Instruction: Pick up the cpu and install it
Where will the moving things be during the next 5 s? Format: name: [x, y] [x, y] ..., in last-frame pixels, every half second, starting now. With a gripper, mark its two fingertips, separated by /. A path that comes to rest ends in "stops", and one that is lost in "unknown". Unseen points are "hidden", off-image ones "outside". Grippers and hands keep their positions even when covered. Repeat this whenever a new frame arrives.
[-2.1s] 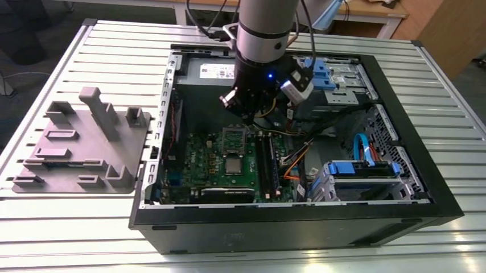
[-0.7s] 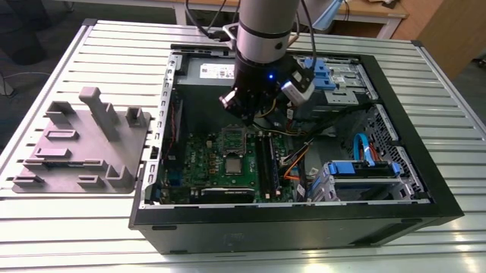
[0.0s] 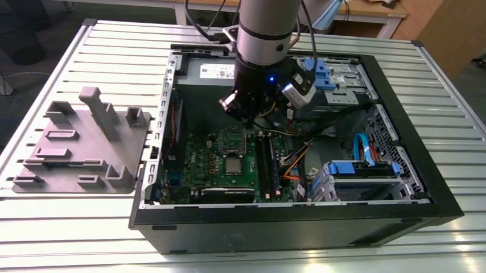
metal CPU socket cover: [233, 140] [233, 142] [232, 143] [232, 146] [232, 151] [233, 160] [233, 166] stops
gripper: [249, 132]/[249, 132] [249, 134]/[249, 134] [250, 138]/[249, 138] [250, 142]/[250, 142] [250, 145]/[250, 145] [250, 147]/[250, 147] [250, 147]/[250, 147] [250, 147]/[250, 147] [250, 147]/[250, 147] [251, 144]/[251, 144] [251, 140]/[251, 140]

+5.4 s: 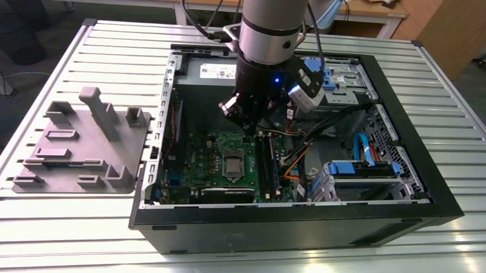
gripper: [251, 138]/[251, 138] [250, 134]/[250, 135] [250, 131]/[250, 131] [250, 130]/[250, 130] [249, 128]/[249, 128] [248, 128]/[248, 128] [247, 128]/[247, 128] [246, 128]/[246, 128] [246, 128]/[246, 128] [246, 130]/[246, 130] [247, 136]/[247, 136]

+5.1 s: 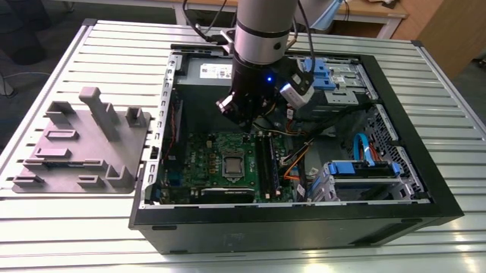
thin metal socket lever: [245, 147] [245, 147] [245, 147] [245, 147] [245, 149] [245, 152] [245, 156] [245, 160] [245, 162] stops
gripper: [247, 137]/[247, 137] [247, 137]/[247, 137] [247, 140]/[247, 140] [247, 144]/[247, 144] [247, 150]/[247, 150] [247, 157]/[247, 157] [248, 165]/[248, 165] [248, 169]/[248, 169] [248, 169]/[248, 169] [248, 173]/[248, 173] [249, 174]/[249, 174]

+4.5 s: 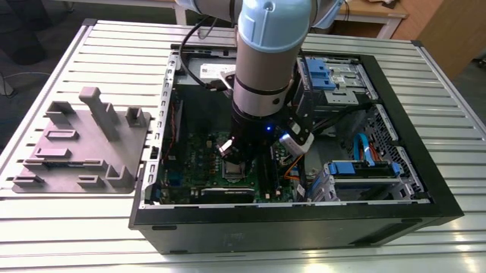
gripper: [248, 173]/[248, 173] [249, 174]/[249, 174] [251, 174]/[251, 174] [251, 175]/[251, 175] [251, 176]/[251, 176] [251, 176]/[251, 176] [251, 177]/[251, 177] [251, 180]/[251, 180] [251, 182]/[251, 182] stops

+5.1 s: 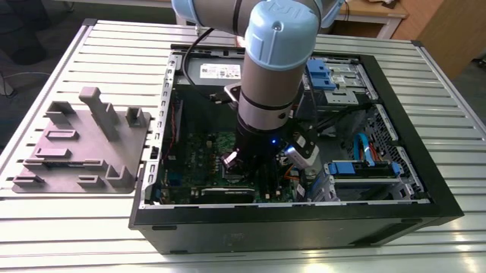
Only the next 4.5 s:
gripper: [252, 183]/[252, 184] [253, 183]/[253, 183] [255, 183]/[255, 184] [255, 183]/[255, 183] [255, 180]/[255, 180] [256, 177]/[256, 177] [256, 177]/[256, 177] [250, 176]/[250, 176] [244, 175]/[244, 175] [244, 171]/[244, 171]

